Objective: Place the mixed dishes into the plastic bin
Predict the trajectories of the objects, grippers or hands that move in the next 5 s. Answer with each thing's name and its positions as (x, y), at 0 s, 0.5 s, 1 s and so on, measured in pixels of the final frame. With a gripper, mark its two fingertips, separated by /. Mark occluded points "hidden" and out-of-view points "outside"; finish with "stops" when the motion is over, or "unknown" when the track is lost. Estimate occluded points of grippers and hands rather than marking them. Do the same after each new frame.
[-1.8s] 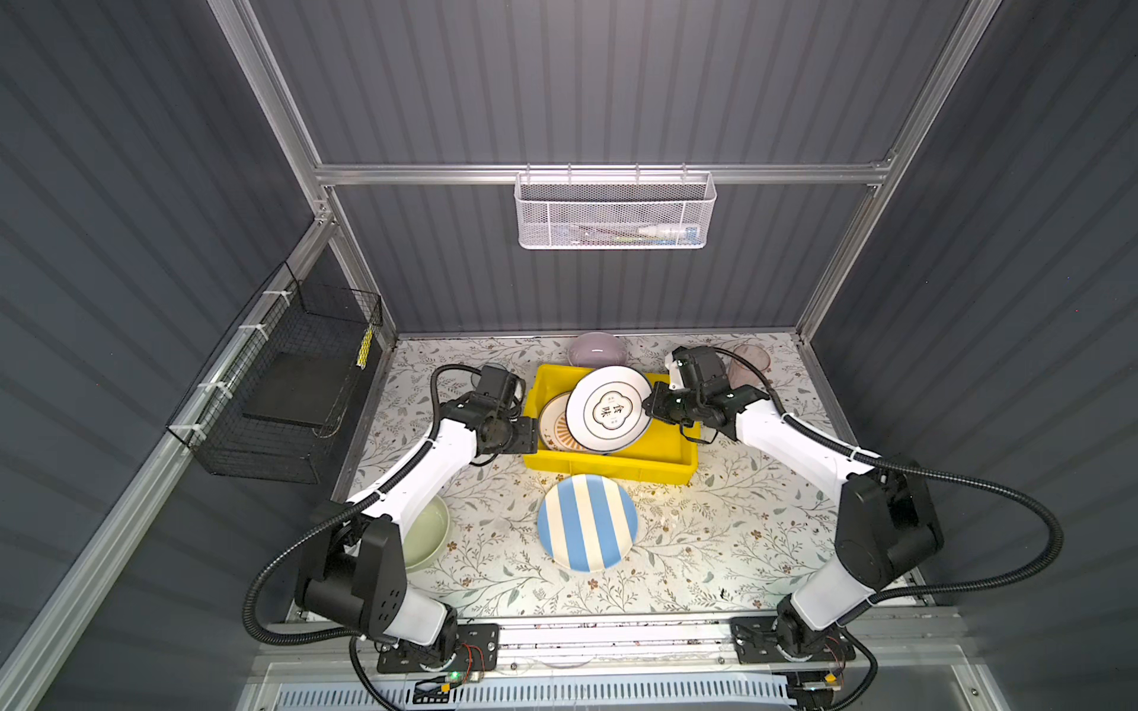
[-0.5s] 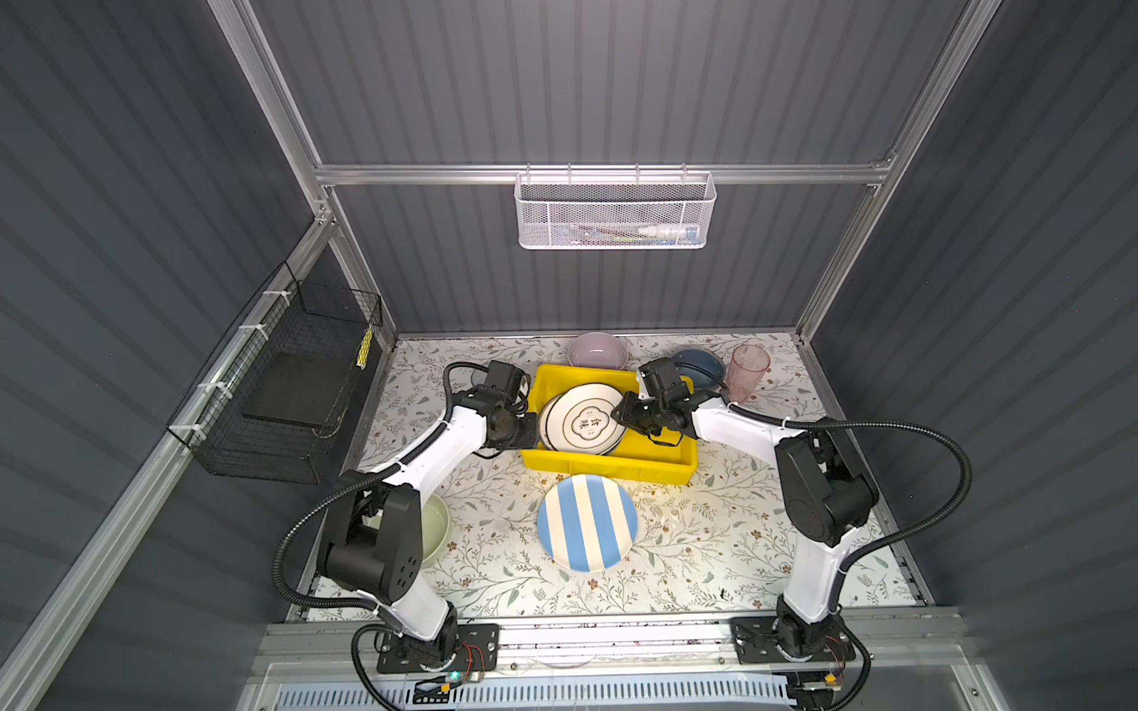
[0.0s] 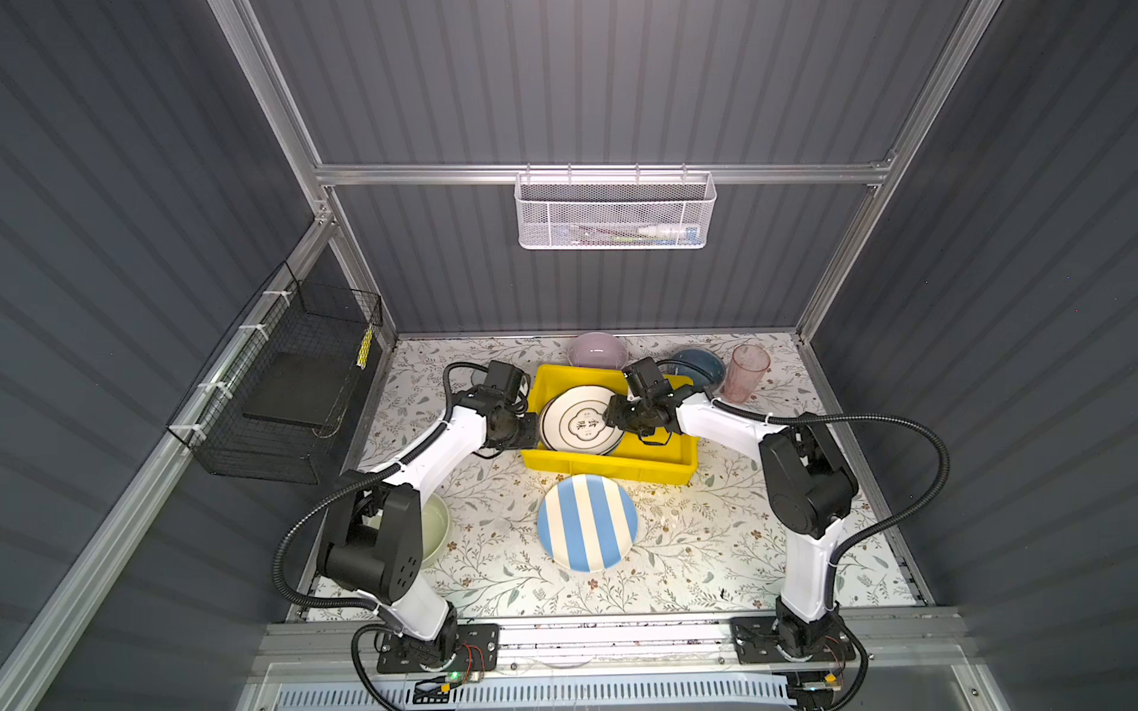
robot's left gripper: (522, 439)/(539, 439) (522, 439)/(539, 439) (522, 440)/(539, 439) (514, 440)/(536, 439) (521, 489)/(540, 488) (530, 517)/(545, 516) (533, 520)/(545, 519) (537, 519)/(546, 519) stops
robot's right gripper: (602, 417)/(622, 423) (597, 419)/(623, 423) (589, 419)/(619, 421) (600, 404)/(631, 405) (625, 455)/(653, 452) (633, 512)/(654, 507) (628, 520)/(644, 520) (624, 522)/(638, 521) stops

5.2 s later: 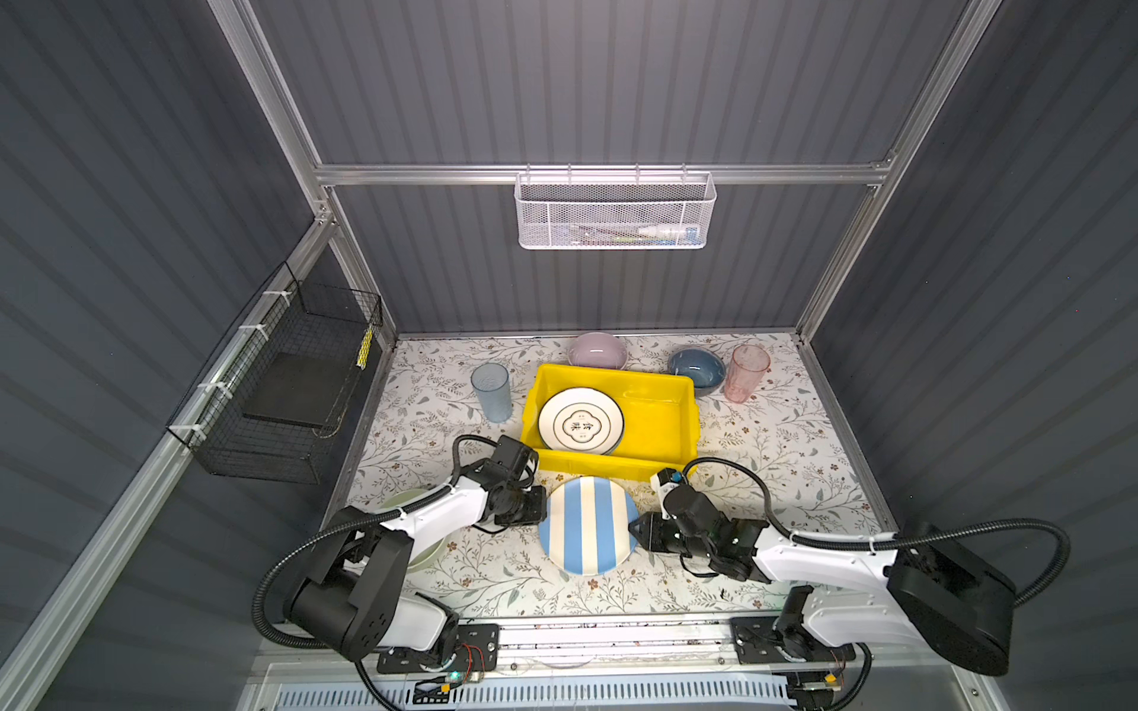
blue and white striped plate: (590, 524) (589, 519) (589, 515) (602, 511) (613, 459) (613, 418) (597, 407) (585, 414) stops
robot's left gripper: (543, 517)/(546, 517) (543, 518)/(545, 517) (541, 518)/(545, 517) (534, 493)/(545, 492) (515, 443)/(535, 440) stops
robot's right gripper: (628, 527)/(636, 528) (618, 515)/(624, 516) (621, 508)/(623, 509) (635, 508)/(636, 508) (650, 453)/(652, 453) (644, 414)/(645, 414) (625, 403)/(626, 404) (613, 411)/(614, 412) (609, 415)/(621, 421) (615, 419)/(632, 425) (604, 425)/(624, 429)

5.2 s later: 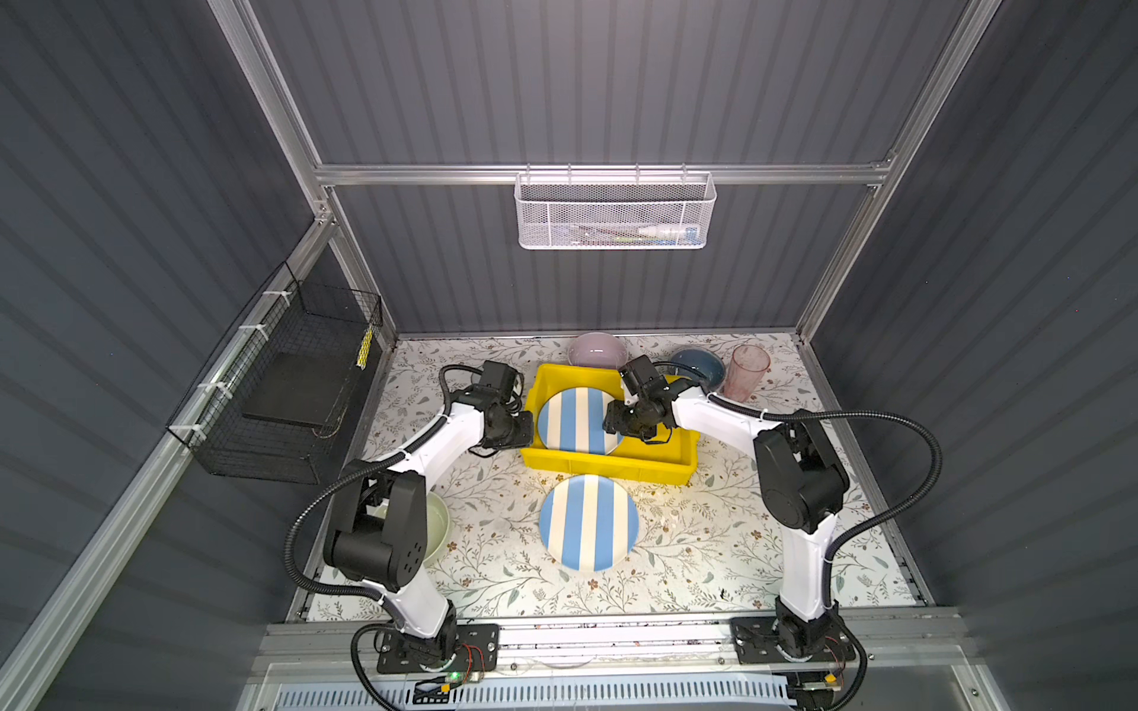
blue and white striped plate: (589, 523) (589, 523) (589, 523) (589, 523) (589, 523) (589, 523) (589, 523) (585, 521) (581, 518) (589, 520) (606, 479)
robot's left gripper: (520, 440)/(531, 438) (522, 438)/(534, 437) (515, 435)/(536, 433) (513, 440)/(539, 438) (515, 499)/(535, 496) (530, 516)/(544, 514) (533, 520)/(541, 518) (534, 519)/(539, 519) (535, 519)/(540, 519) (526, 517)/(540, 515) (500, 457)/(522, 453)
robot's right gripper: (602, 427)/(624, 430) (598, 425)/(622, 429) (604, 423)/(630, 426) (631, 441)/(657, 443) (636, 505)/(661, 504) (628, 522)/(653, 522) (622, 522)/(645, 523) (614, 519)/(633, 521) (613, 516)/(620, 517) (616, 511)/(617, 511) (639, 489)/(641, 489)

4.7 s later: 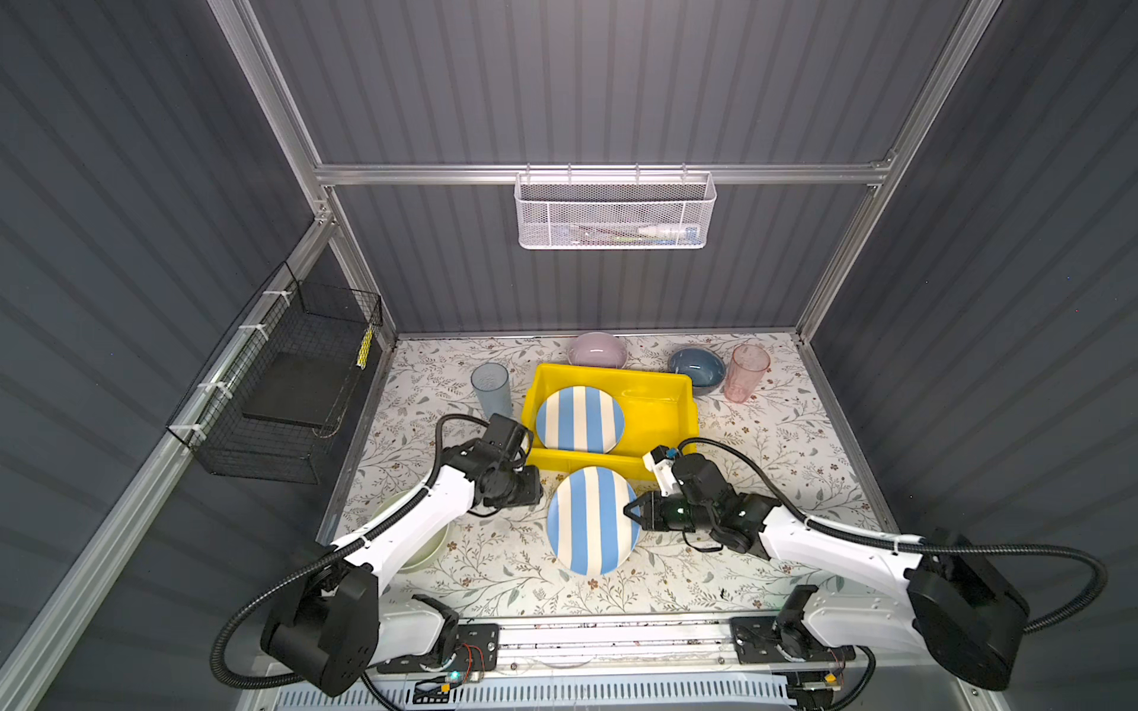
blue and white striped plate: (594, 521) (612, 459) (618, 403) (596, 392) (580, 410) (578, 416) (578, 421) (574, 431) (571, 441) (565, 459) (565, 459)
yellow plastic bin: (610, 425) (610, 425) (608, 425) (608, 425) (608, 425) (608, 425) (608, 425) (605, 433) (601, 441) (596, 459) (596, 459)
robot's left gripper: (522, 495)/(541, 493) (501, 448)/(522, 445) (511, 432)/(527, 431) (521, 436)/(528, 436) (522, 438)/(527, 437) (522, 438)/(527, 438) (522, 440)/(527, 439) (522, 444)/(527, 444) (514, 463)/(519, 462) (505, 489)/(515, 488) (491, 487)/(518, 481)
robot's right gripper: (625, 511)/(627, 511) (646, 461)/(648, 461) (651, 403)/(653, 404) (624, 392)/(626, 393) (608, 406)/(609, 407) (601, 412)/(606, 415) (607, 419)/(622, 425) (604, 419)/(623, 423) (610, 427)/(634, 429) (596, 448)/(621, 446) (595, 459)/(620, 457)

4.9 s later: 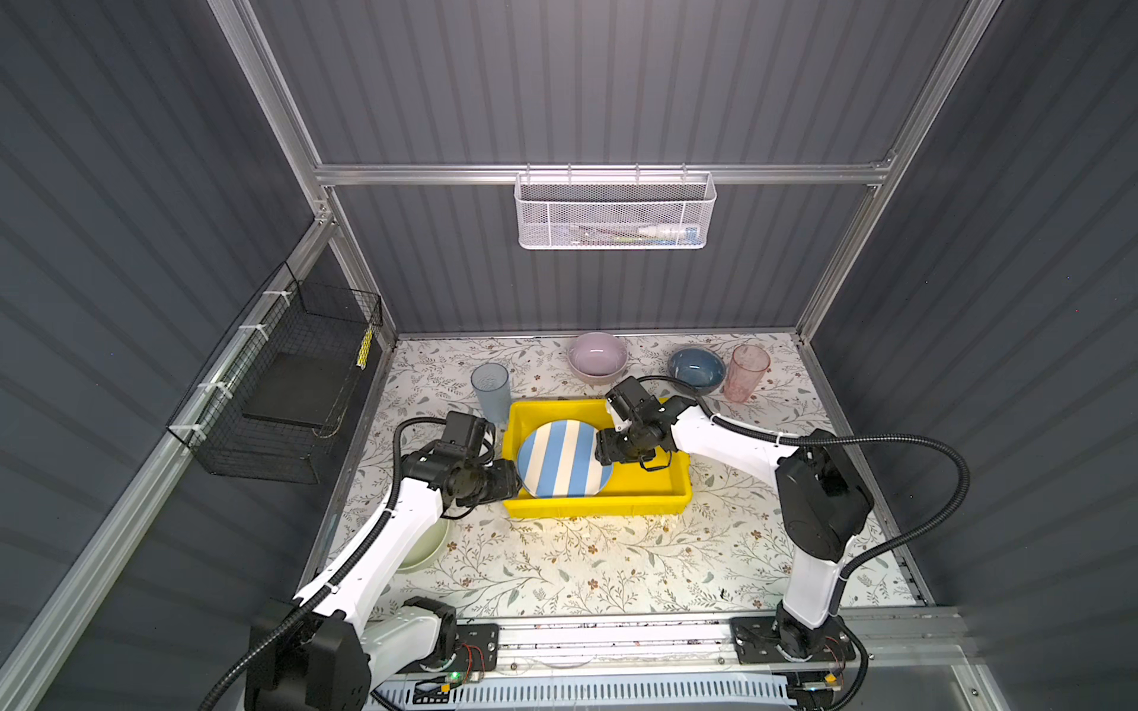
robot's left gripper: (495, 490)/(521, 484) (481, 488)/(511, 482) (475, 491)/(507, 485) (472, 495)/(504, 488) (468, 499)/(500, 493) (462, 500)/(493, 493) (454, 503)/(485, 495) (455, 503)/(487, 495) (446, 509)/(474, 499) (447, 527)/(464, 519) (456, 520)/(460, 518)
robot's right gripper: (596, 457)/(621, 454) (588, 464)/(612, 462) (583, 467)/(608, 465) (583, 466)/(610, 462) (580, 460)/(608, 454) (585, 458)/(613, 452) (586, 463)/(614, 456) (581, 461)/(609, 455) (602, 446)/(630, 440) (631, 440)/(658, 438) (632, 442)/(659, 440)

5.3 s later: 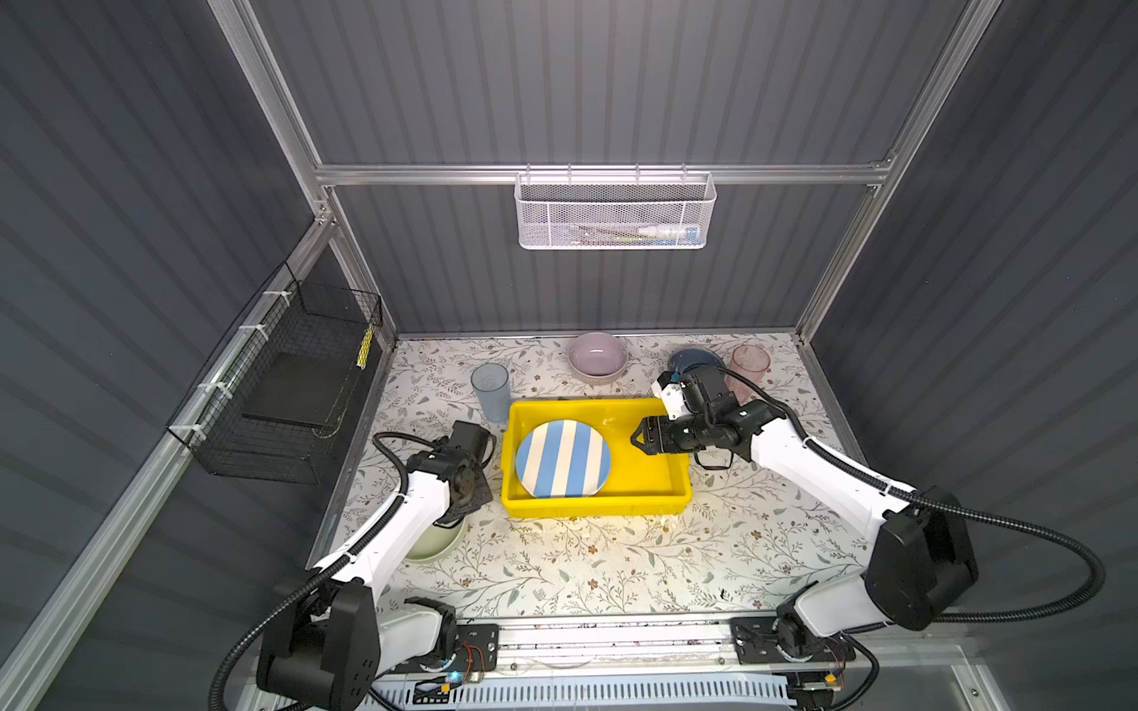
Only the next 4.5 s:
light green bowl: (425, 523) (448, 466) (488, 431) (530, 432) (553, 439) stops
robot's left gripper: (463, 504)/(467, 502) (479, 446)/(483, 445) (535, 426)/(538, 427) (572, 435)/(576, 436) (588, 448)/(592, 449) (590, 449)/(593, 450) (591, 453)/(602, 455) (557, 429)/(585, 431) (479, 466)/(512, 460) (464, 473)/(498, 465)
robot's right gripper: (632, 440)/(659, 439) (636, 435)/(664, 435) (639, 436)/(667, 437) (644, 443)/(672, 444) (650, 447)/(678, 448) (652, 448)/(681, 449) (650, 449)/(679, 450) (641, 421)/(670, 423) (628, 388)/(656, 389) (620, 356)/(643, 358)

